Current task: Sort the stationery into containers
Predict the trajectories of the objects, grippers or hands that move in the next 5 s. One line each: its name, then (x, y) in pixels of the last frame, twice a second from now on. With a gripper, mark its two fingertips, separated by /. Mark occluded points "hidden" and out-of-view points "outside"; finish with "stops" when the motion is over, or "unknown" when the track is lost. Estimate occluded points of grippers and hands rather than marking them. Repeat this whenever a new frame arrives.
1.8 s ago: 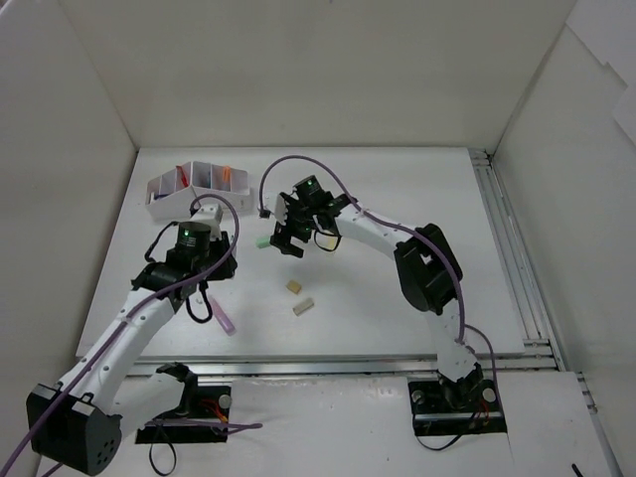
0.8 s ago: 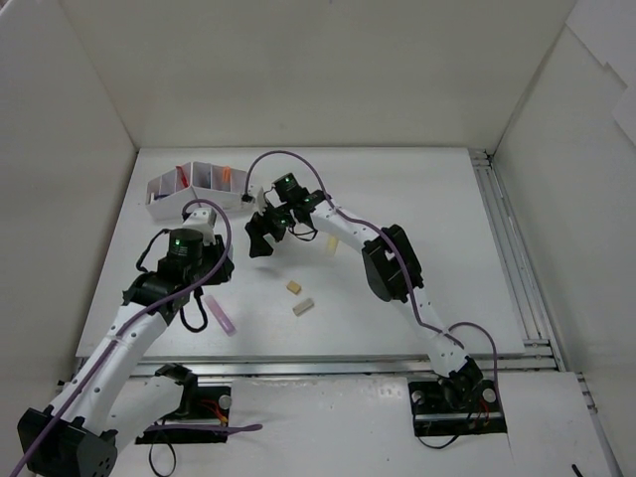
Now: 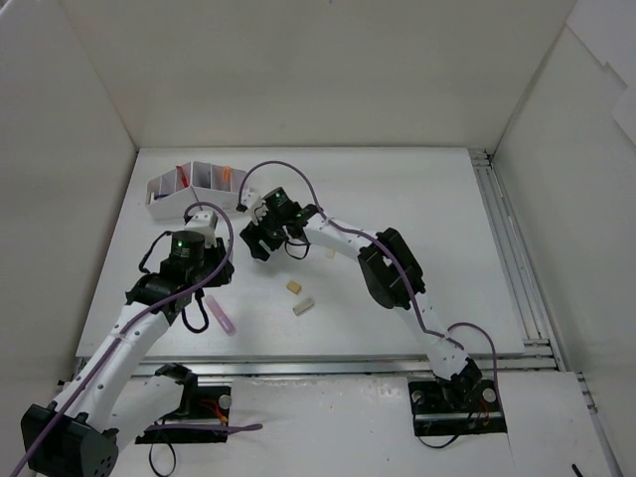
green highlighter cap: (264, 242) hidden hidden hidden (335, 283) (332, 277) (331, 277) (325, 279) (321, 280) (325, 278) (329, 277)
green highlighter: hidden hidden (264, 272) (288, 285) (308, 297) (307, 300) (309, 300) (303, 297) (298, 295) stops
robot's left gripper: (224, 269)/(229, 269) (225, 270)/(230, 270) (263, 280)/(267, 282) (293, 304)/(297, 307) (298, 305)/(301, 309) (297, 308)/(300, 312) (295, 307)/(299, 312) (290, 303)/(294, 307) (288, 304)/(291, 308) (287, 305)/(290, 310) (286, 297)/(290, 301)
robot's right gripper: (253, 255)/(265, 239) (263, 250)/(265, 246) (299, 254)/(300, 248) (343, 277)/(340, 271) (343, 283)/(340, 277) (342, 277)/(339, 271) (334, 280)/(331, 275) (326, 289)/(322, 283) (322, 284)/(320, 278) (315, 285)/(313, 279) (334, 282)/(332, 276)

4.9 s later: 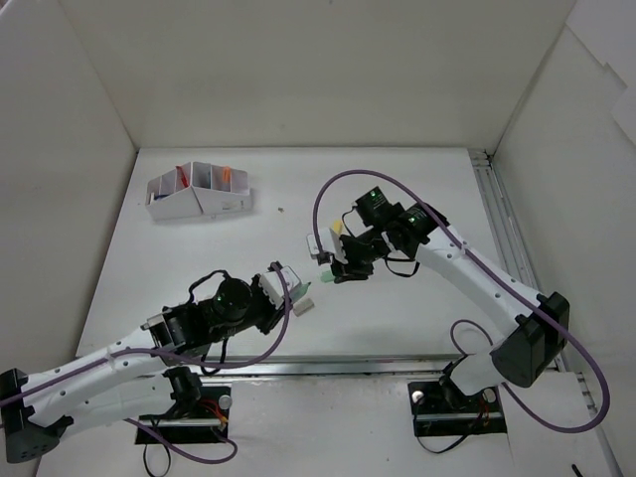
green highlighter cap: (329, 276) (331, 282) (337, 287) (336, 279) (333, 277) (326, 297) (339, 307) hidden hidden hidden hidden
green highlighter: (294, 297) (304, 295) (311, 295) (312, 311) (311, 323) (307, 322) (311, 323) (314, 325) (314, 324) (313, 307) (324, 288)
robot's left gripper: (286, 298)/(290, 303) (292, 289)/(295, 293) (301, 299)/(305, 303) (308, 312)/(310, 316) (306, 327)/(308, 330) (301, 325)/(303, 329) (306, 325)/(307, 328) (309, 329)/(310, 332) (311, 327)/(312, 330) (309, 324)/(311, 327) (323, 290)/(325, 292)
robot's right gripper: (333, 281)/(331, 275) (326, 272)/(327, 266) (340, 293)/(340, 286) (340, 295)/(339, 288) (343, 284)/(341, 278) (332, 301)/(330, 296) (354, 315)/(352, 309) (341, 303)/(340, 296) (342, 310)/(340, 303) (345, 305)/(343, 298) (377, 272)/(380, 266)

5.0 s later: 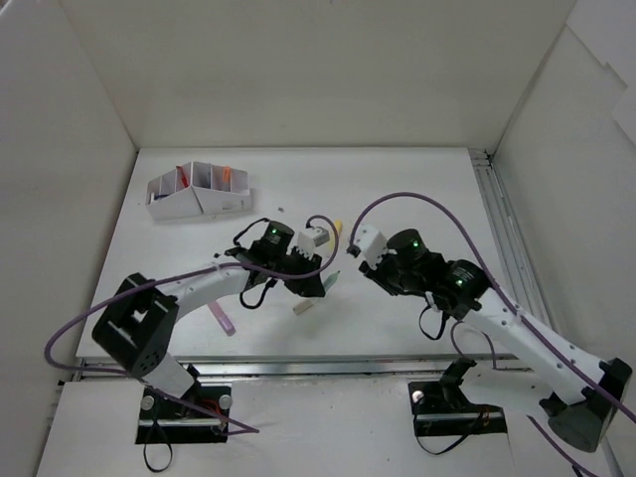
green highlighter cap: hidden hidden hidden hidden hidden (385, 260) (372, 277) (366, 281) (351, 276) (351, 296) (343, 307)
green highlighter: (324, 288) hidden hidden hidden hidden (335, 301) (343, 310) (339, 315) (332, 317) (321, 317) (319, 319)
robot's left gripper: (320, 291)/(323, 293) (325, 292)/(328, 295) (321, 285)/(339, 311) (321, 290)/(331, 307) (329, 298)/(331, 301) (328, 307)/(329, 311) (340, 314)/(340, 316) (334, 317)/(333, 319) (325, 323)/(325, 326) (311, 322)/(313, 325) (311, 325)/(312, 328)
robot's right gripper: (374, 275)/(378, 269) (388, 257)/(394, 254) (388, 260)/(393, 257) (389, 262)/(394, 258) (391, 260)/(396, 257) (386, 264)/(391, 260) (374, 282)/(376, 276) (372, 294)/(372, 287) (355, 280)/(354, 274) (356, 303)/(357, 298) (348, 310)/(348, 306)

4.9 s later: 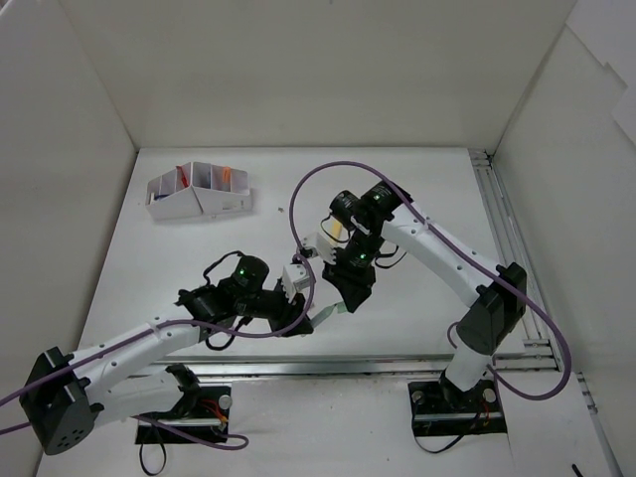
green highlighter cap: (343, 307) (341, 307) (339, 312) (338, 317) (335, 322) (339, 324) (339, 328) (338, 330) hidden hidden hidden
green highlighter: (319, 319) (319, 322) (320, 325) (322, 326) (321, 329) (324, 330) (325, 330) (324, 322) (323, 303) hidden (347, 291)
robot's left gripper: (310, 324)/(312, 327) (310, 328)/(312, 332) (309, 331)/(311, 335) (311, 331)/(313, 335) (309, 331)/(311, 336) (315, 331)/(316, 335) (317, 330)/(318, 335) (325, 313)/(326, 316) (323, 262)/(333, 304) (336, 251)/(342, 293) (332, 264)/(333, 304)
robot's right gripper: (349, 310)/(349, 306) (346, 310)/(345, 306) (345, 314)/(344, 310) (343, 320)/(342, 316) (339, 325)/(338, 321) (343, 329)/(341, 325) (345, 334)/(344, 330) (330, 327)/(331, 323) (329, 316)/(331, 312) (334, 302)/(337, 300) (342, 292)/(346, 291)

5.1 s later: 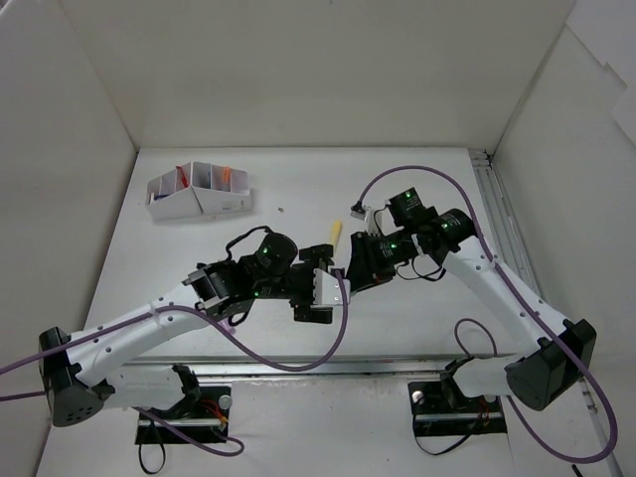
green highlighter: (347, 291) hidden hidden hidden hidden hidden hidden (218, 182) stops
yellow highlighter: (334, 238) (334, 238) (334, 238) (334, 238) (334, 238) (334, 238) (334, 238) (334, 238) (333, 239) (325, 239) (296, 235)
robot's left gripper: (333, 268)/(332, 306) (342, 286)/(342, 291) (297, 227)/(299, 231) (240, 156)/(243, 157) (229, 146)/(232, 147) (220, 155)/(224, 155) (217, 164)/(230, 164) (190, 140)/(225, 138) (178, 206)/(213, 198) (197, 215)/(229, 209) (264, 224)/(288, 226)
robot's right gripper: (342, 293)/(345, 293) (340, 289)/(344, 289) (371, 229)/(401, 231) (392, 222)/(424, 229) (394, 215)/(426, 219) (396, 218)/(429, 221) (398, 220)/(430, 222) (338, 233)/(368, 235) (314, 242)/(338, 242) (330, 254)/(335, 252) (297, 250)/(301, 246)

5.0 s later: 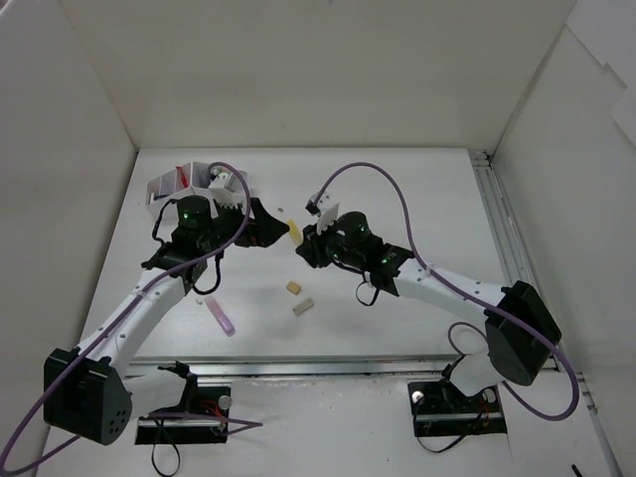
yellow highlighter: (296, 235) (289, 239) (279, 230) (229, 177) (218, 178) stops
pink highlighter: (220, 314) (220, 314) (220, 314) (220, 314) (220, 314) (220, 314) (220, 314) (224, 315) (241, 318) (302, 286) (317, 283)
robot's left gripper: (264, 224)/(289, 226) (277, 225)/(292, 227) (283, 222)/(285, 223) (220, 158)/(224, 158) (214, 154)/(217, 154) (204, 167)/(225, 165) (164, 190)/(200, 180) (133, 265)/(167, 242) (159, 255)/(194, 240) (251, 255)/(271, 284) (302, 268)/(313, 302)
robot's right gripper: (297, 250)/(301, 246) (287, 248)/(291, 244) (275, 249)/(300, 227) (328, 234)/(361, 225) (351, 238)/(385, 232) (342, 249)/(374, 239) (277, 292)/(301, 270) (217, 341)/(234, 312) (245, 326)/(249, 321) (310, 291)/(314, 288) (322, 292)/(325, 291)

